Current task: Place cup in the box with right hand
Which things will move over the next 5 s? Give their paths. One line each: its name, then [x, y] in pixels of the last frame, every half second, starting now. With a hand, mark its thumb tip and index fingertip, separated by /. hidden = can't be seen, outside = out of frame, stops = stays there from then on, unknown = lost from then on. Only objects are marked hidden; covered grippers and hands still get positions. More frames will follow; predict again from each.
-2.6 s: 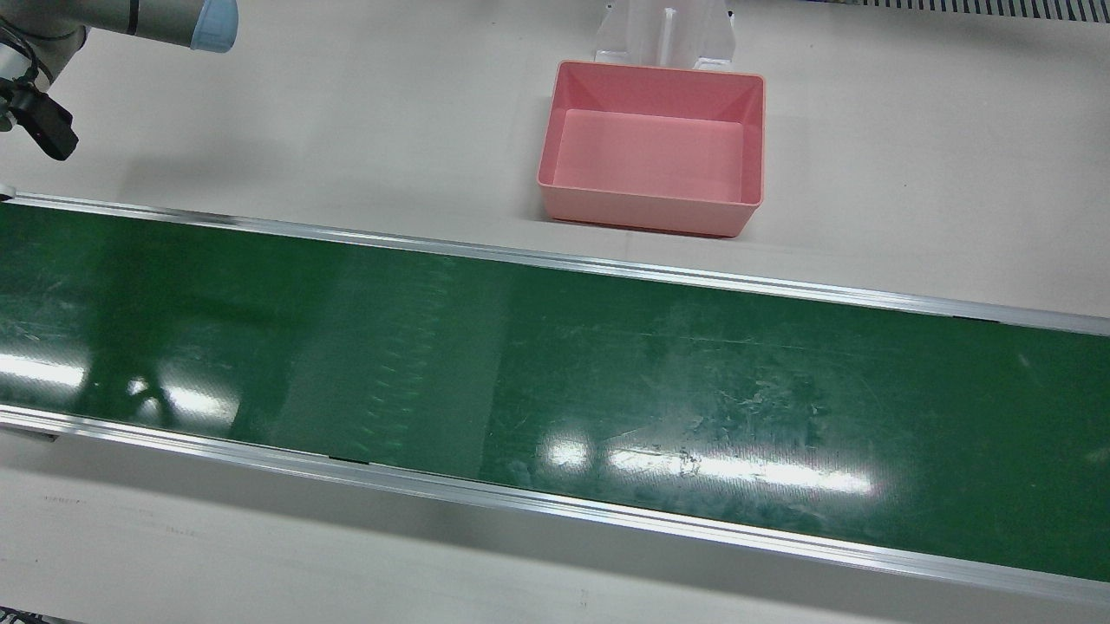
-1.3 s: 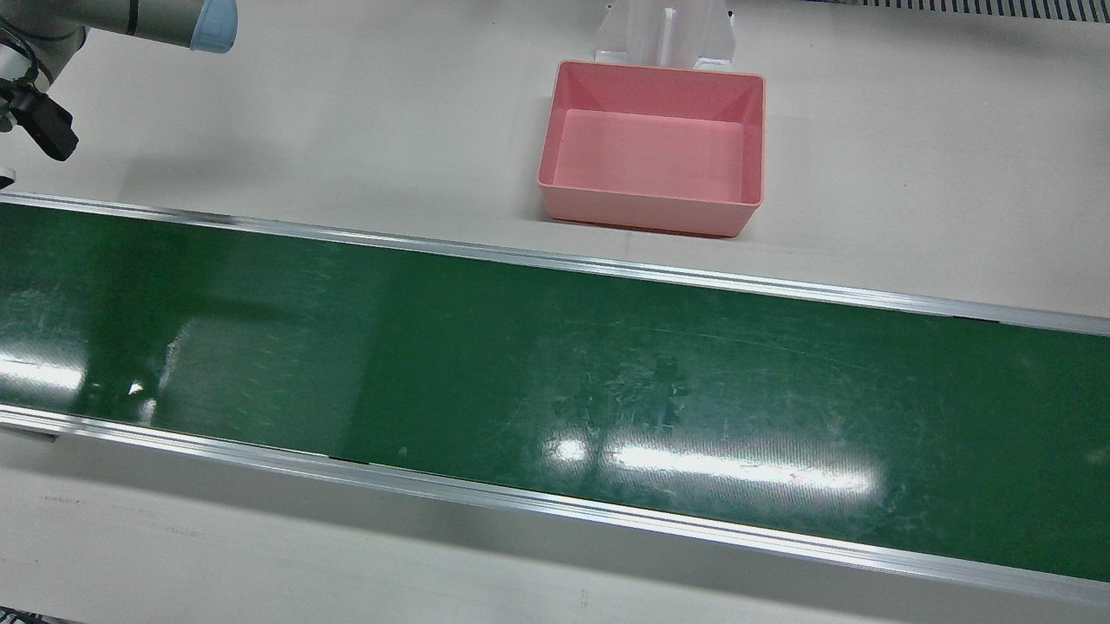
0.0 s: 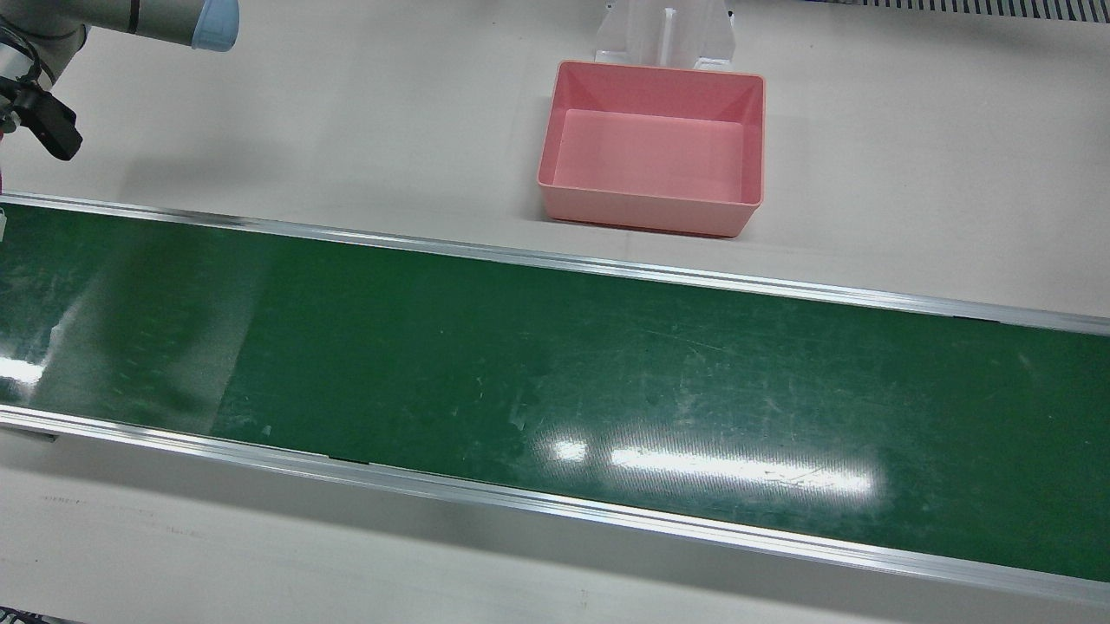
blue plastic cup: hidden hidden [1094, 430] [1039, 421] [974, 411] [909, 401] [841, 391] [775, 382] [711, 373] [649, 365] [586, 356]
five-fingered robot hand: outside outside outside outside outside [39, 190]/[0, 310] [47, 195]/[0, 317] [57, 203]/[0, 326] [68, 214]/[0, 338] [76, 219]/[0, 345] [87, 224]/[0, 351]

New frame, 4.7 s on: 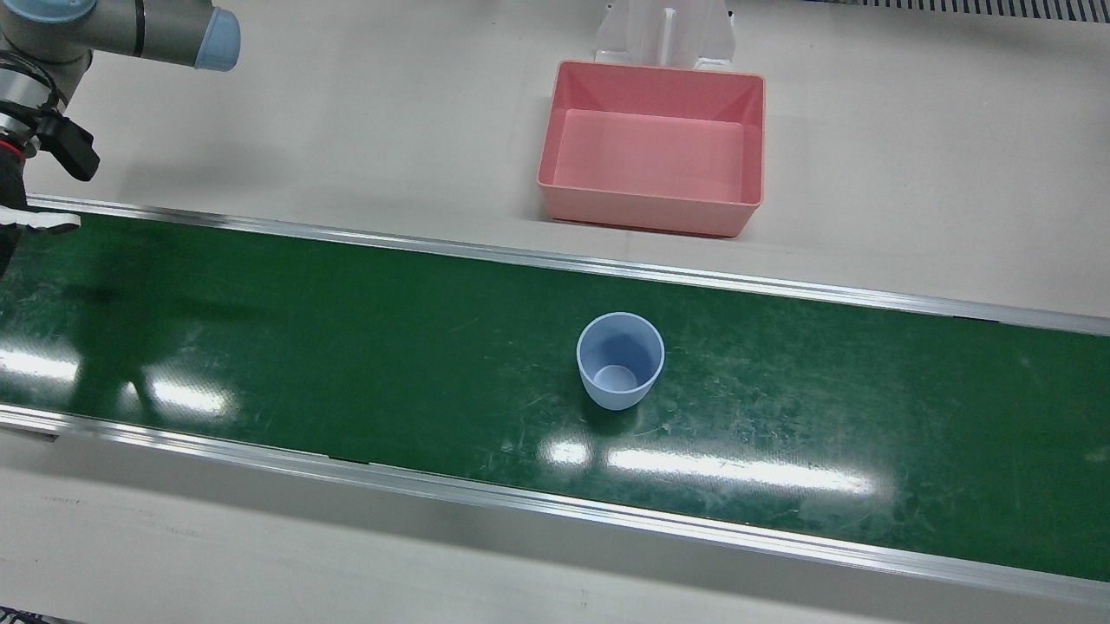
blue plastic cup: [619, 361] [556, 352] [494, 344] [438, 337] [381, 330] [324, 322] [270, 315] [219, 308] [176, 301] [143, 296] [134, 277]
five-fingered robot hand: [80, 222]/[0, 348] [94, 226]/[0, 354] [107, 229]/[1, 359] [122, 227]/[8, 360] [136, 230]/[31, 364] [150, 233]/[56, 368] [166, 233]/[80, 370] [185, 230]/[103, 370] [196, 239]/[121, 365] [195, 264]/[131, 351] [209, 268]/[159, 323]

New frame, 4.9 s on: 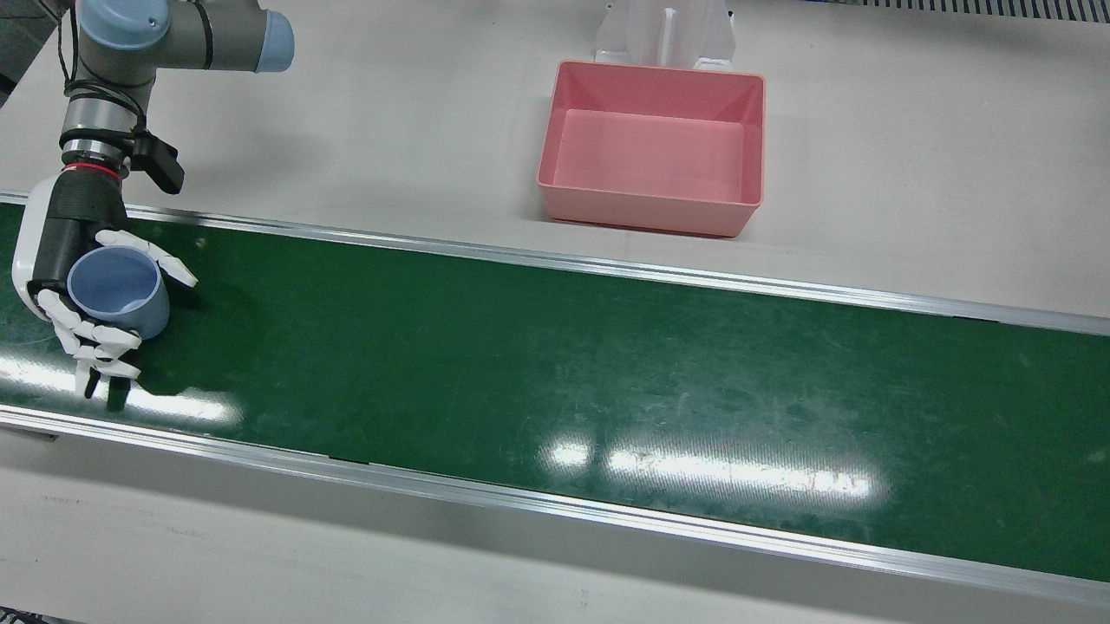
blue plastic cup: [120, 293] [171, 237] [231, 183] [371, 141] [512, 98] [649, 58] [646, 95] [644, 131] [661, 138] [688, 128] [687, 128]
five-fingered robot hand: [194, 283]/[139, 341] [245, 231]/[209, 278] [303, 180]/[286, 215] [412, 127]/[424, 162] [522, 74]/[562, 110] [630, 22]/[697, 59] [627, 13]/[710, 62] [624, 3]/[722, 65] [623, 1]/[703, 62] [623, 2]/[666, 57] [376, 107]/[411, 109]

